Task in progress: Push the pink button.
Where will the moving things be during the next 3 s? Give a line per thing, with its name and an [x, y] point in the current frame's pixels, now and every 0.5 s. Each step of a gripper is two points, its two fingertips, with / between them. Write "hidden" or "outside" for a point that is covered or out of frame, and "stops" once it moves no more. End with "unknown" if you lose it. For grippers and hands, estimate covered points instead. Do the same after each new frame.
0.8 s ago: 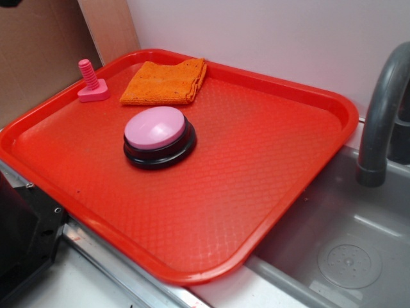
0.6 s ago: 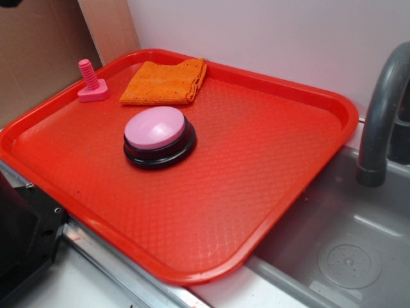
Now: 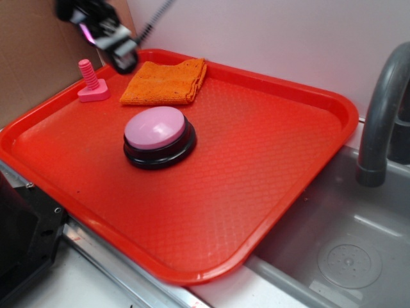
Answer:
robot's right gripper: [97, 46]/[119, 65] [151, 100]/[180, 119] [156, 103]/[184, 126] [131, 51]/[157, 67] [122, 44]/[154, 61] [120, 35]/[152, 51] [117, 34]/[152, 48]

